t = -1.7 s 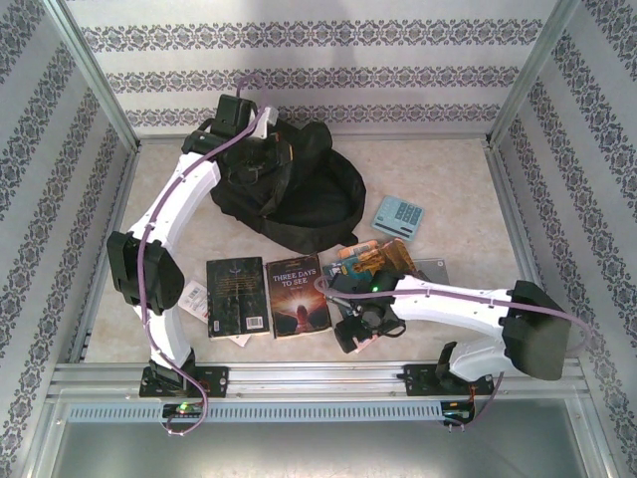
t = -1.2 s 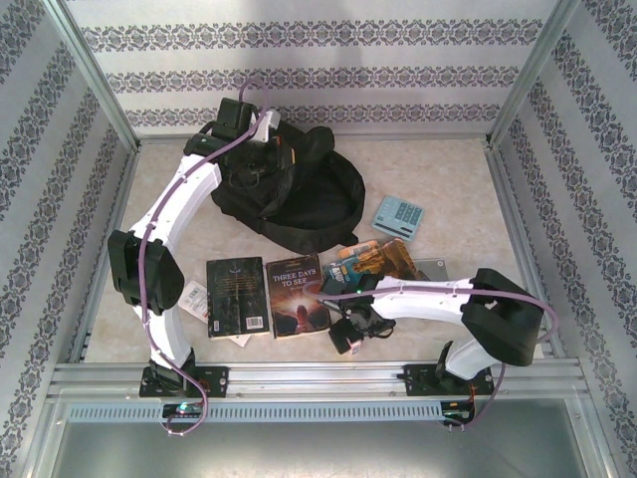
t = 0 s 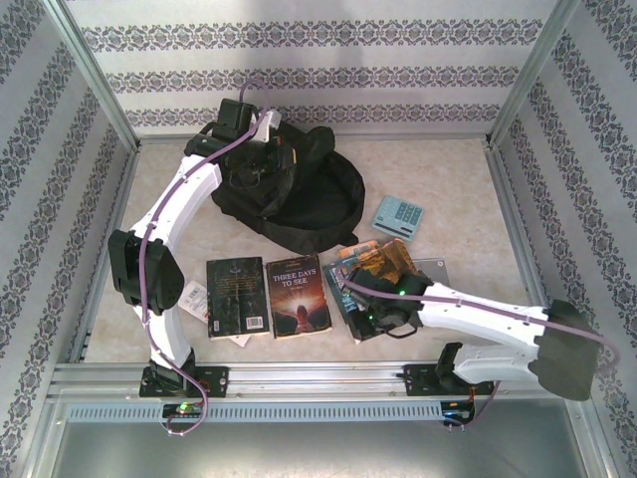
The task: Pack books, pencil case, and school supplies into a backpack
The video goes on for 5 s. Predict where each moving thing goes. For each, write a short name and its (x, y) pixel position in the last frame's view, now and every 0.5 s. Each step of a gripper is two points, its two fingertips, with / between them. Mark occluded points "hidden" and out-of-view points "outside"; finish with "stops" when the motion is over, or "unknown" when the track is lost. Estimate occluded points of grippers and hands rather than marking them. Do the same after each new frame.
small pink packet: (365, 330) (344, 253) (321, 181) (293, 183) hidden hidden hidden hidden hidden hidden hidden
light blue calculator: (398, 217) (398, 217) (398, 217) (398, 217) (398, 217) (401, 215) (403, 214) (406, 212) (405, 211) (407, 208) (386, 198)
left gripper: (297, 154)/(297, 159) (298, 151)/(298, 156) (299, 148)/(299, 153) (291, 141)/(291, 146) (294, 144)/(294, 149) (294, 145)/(294, 150) (294, 146)/(294, 151) (294, 146)/(294, 151) stops
right gripper: (354, 330)/(358, 335) (336, 250)/(340, 256) (317, 175)/(323, 184) (312, 176)/(331, 200) (394, 204)/(414, 233) (405, 210)/(420, 236) (415, 216)/(425, 239) (421, 218)/(428, 243) (415, 219)/(421, 241) (414, 218)/(417, 231) (397, 206)/(399, 215)

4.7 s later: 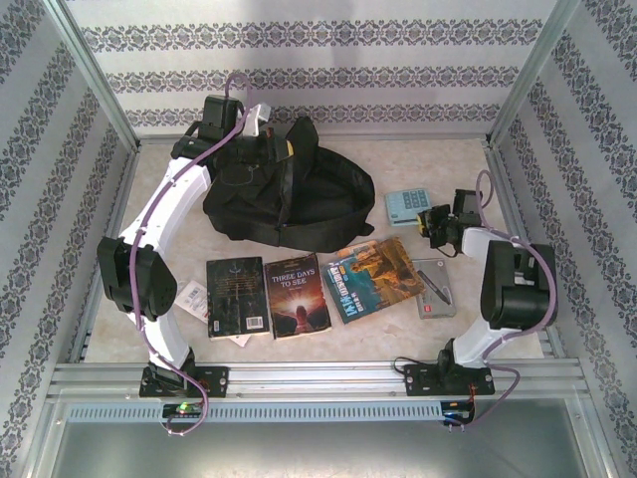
black backpack: (289, 191) (290, 192) (292, 193) (294, 195) (296, 196) (296, 200) stops
light blue calculator: (409, 206) (370, 193) (333, 180) hidden hidden hidden hidden hidden hidden hidden hidden
gray case with pen picture: (434, 288) (434, 288) (434, 288) (434, 288) (434, 288) (434, 288) (434, 288) (434, 288) (433, 283) (433, 275) (439, 259)
left gripper: (295, 146)/(295, 151) (302, 149)/(302, 154) (309, 151)/(309, 156) (311, 153)/(311, 158) (315, 154)/(315, 159) (309, 160)/(309, 165) (307, 179)/(307, 184) stops
right gripper: (417, 216)/(419, 226) (383, 199)/(386, 207) (351, 183)/(355, 189) (336, 186)/(338, 198) (320, 189)/(320, 208) (339, 176)/(345, 190) (374, 249)/(379, 261) (395, 287)/(405, 300) (397, 281)/(408, 301) (397, 270)/(409, 296) (397, 253)/(411, 276)

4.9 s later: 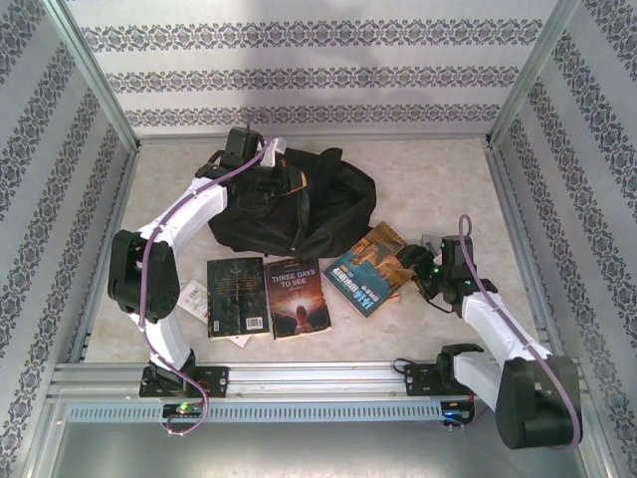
black backpack: (292, 203) (292, 203) (292, 203) (291, 203) (288, 203) (283, 202) (280, 198) (278, 197) (281, 199) stops
teal and amber book: (374, 269) (377, 268) (377, 268) (377, 267) (374, 263) (370, 258) (380, 231) (372, 196) (345, 182) (325, 180) (323, 180)
gray case with pen picture: (438, 262) (444, 253) stops
left gripper: (307, 179)/(307, 184) (307, 179)/(307, 184) (304, 178)/(304, 183) (304, 178)/(304, 183) (305, 178)/(305, 183) (305, 177)/(305, 182) (300, 168)/(300, 173) (298, 162)/(298, 167) (309, 167)/(309, 172) (324, 173)/(323, 178) (328, 159)/(327, 164)
right gripper: (397, 255)/(412, 280) (397, 249)/(407, 264) (402, 255)/(414, 272) (402, 256)/(414, 280) (395, 249)/(405, 270) (385, 244)/(391, 258) (393, 221)/(397, 231) (384, 186)/(388, 194) (356, 169)/(359, 177) (332, 164)/(335, 171) (330, 163)/(333, 170)

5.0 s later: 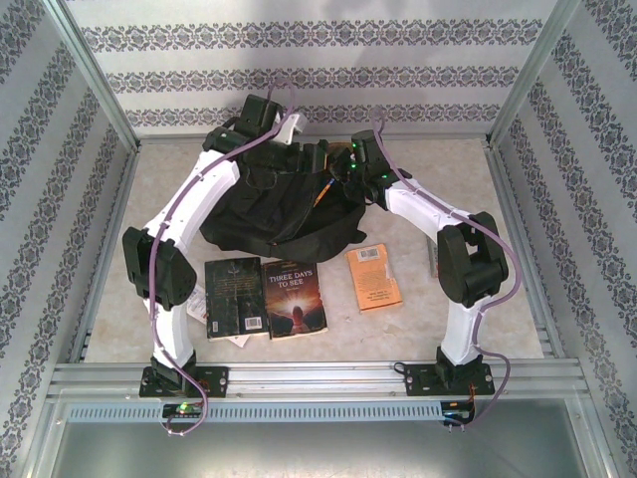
black backpack: (284, 201) (283, 201) (281, 201) (277, 200) (273, 198) (272, 196) (272, 195) (275, 197) (278, 199) stops
teal and amber book: (323, 180) (323, 181) (319, 185) (312, 187) (304, 189) (293, 190) (281, 190) (279, 193) hidden hidden hidden
gray case with pen picture: (446, 251) (446, 251) (446, 251) hidden hidden hidden (446, 251) (446, 251) (446, 251) (440, 250) (431, 248)
left gripper: (328, 159)/(327, 164) (328, 163)/(326, 168) (313, 164)/(311, 169) (307, 156)/(305, 161) (302, 148)/(301, 153) (299, 144)/(298, 149) (295, 139)/(294, 144) (302, 150)/(301, 155) (315, 161)/(314, 166) (321, 166)/(320, 171) (321, 168)/(320, 173)
right gripper: (330, 163)/(333, 170) (330, 166)/(333, 173) (326, 169)/(329, 176) (319, 174)/(323, 181) (313, 178)/(317, 186) (307, 175)/(313, 186) (302, 173)/(308, 186) (350, 202)/(357, 214) (402, 222)/(432, 242) (416, 230)/(459, 256) (409, 236)/(453, 264)

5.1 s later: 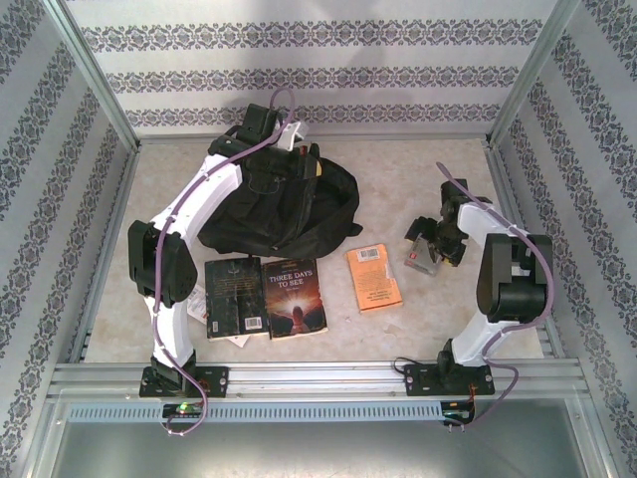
gray case with pen picture: (429, 247) (431, 247) (406, 213) (355, 182) hidden hidden hidden hidden hidden hidden hidden
left gripper: (321, 168)/(320, 173) (321, 169)/(320, 174) (319, 163)/(318, 168) (317, 153)/(316, 158) (313, 143)/(312, 148) (301, 133)/(301, 138) (285, 124)/(285, 129) (289, 118)/(289, 123) (247, 177)/(235, 203) (205, 236)/(181, 282) (194, 275)/(165, 331)
right gripper: (407, 237)/(452, 266) (413, 240)/(447, 263) (388, 209)/(416, 229) (338, 179)/(365, 200) (305, 175)/(327, 198) (296, 170)/(308, 192) (299, 185)/(303, 198) (307, 236)/(310, 246) (308, 246)/(311, 256) (310, 256)/(313, 266) (312, 260)/(315, 270)

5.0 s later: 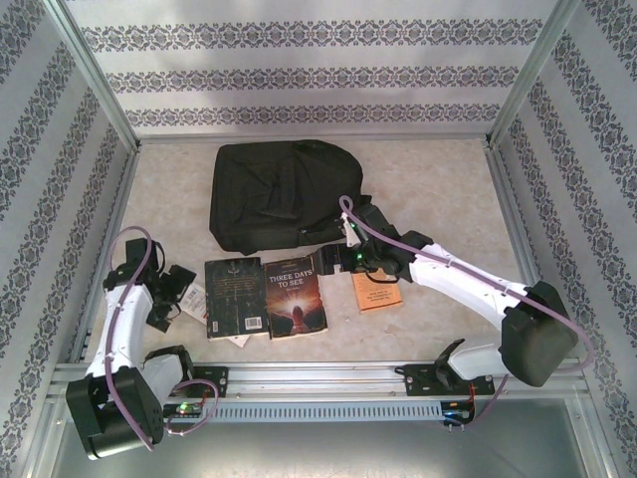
long white stationery package: (213, 315) (215, 314) (218, 310) (207, 296) (196, 281) (199, 261) (223, 234) (242, 211) (238, 207) (245, 208) (344, 180)
left gripper: (194, 275)/(165, 331) (201, 279)/(184, 322) (202, 287)/(198, 296) (192, 274)/(189, 280) (181, 260)/(178, 265) (182, 242)/(179, 247) (201, 219)/(198, 224) (215, 199)/(214, 205) (213, 196)/(212, 202) (219, 196)/(218, 219) (261, 156)/(259, 177)
right gripper: (312, 260)/(315, 270) (312, 260)/(315, 270) (310, 264)/(313, 274) (308, 262)/(311, 272) (307, 261)/(310, 271) (303, 251)/(310, 266) (295, 228)/(311, 255) (284, 212)/(308, 247) (269, 219)/(291, 253) (268, 216)/(273, 224) (362, 189)/(366, 197)

